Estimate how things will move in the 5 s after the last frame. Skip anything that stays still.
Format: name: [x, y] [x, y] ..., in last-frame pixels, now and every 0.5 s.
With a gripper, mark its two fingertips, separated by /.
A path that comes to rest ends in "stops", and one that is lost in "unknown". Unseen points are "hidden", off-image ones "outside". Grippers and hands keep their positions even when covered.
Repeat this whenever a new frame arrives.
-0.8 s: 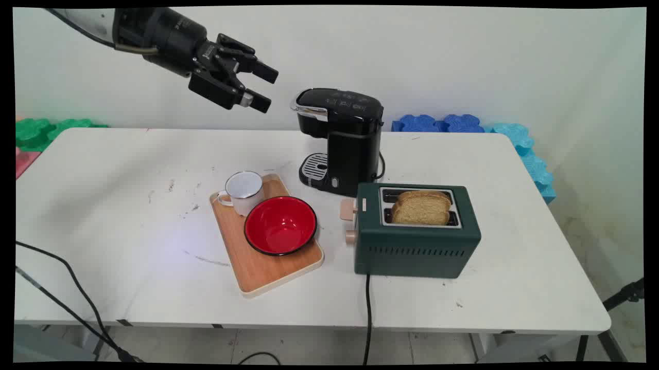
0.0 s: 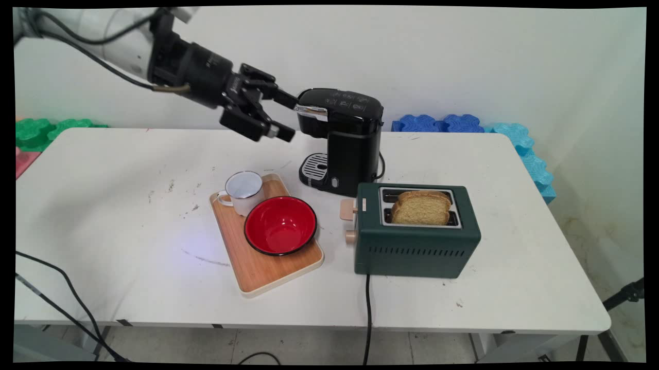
pink toaster lever: [347, 209] [347, 209] [347, 209] [347, 209] [347, 209] [347, 209] [347, 210] [347, 213] [347, 218] [347, 221] [347, 224]
black robot gripper: [291, 137]/[297, 105] [309, 165]/[312, 131] [320, 186]/[323, 155] [329, 190]/[332, 177] [335, 196]/[339, 191] [342, 203]/[345, 198] [347, 207]/[350, 203] [351, 211]/[354, 207] [350, 215]/[353, 211] [349, 218]/[352, 214] [347, 220]/[350, 216]

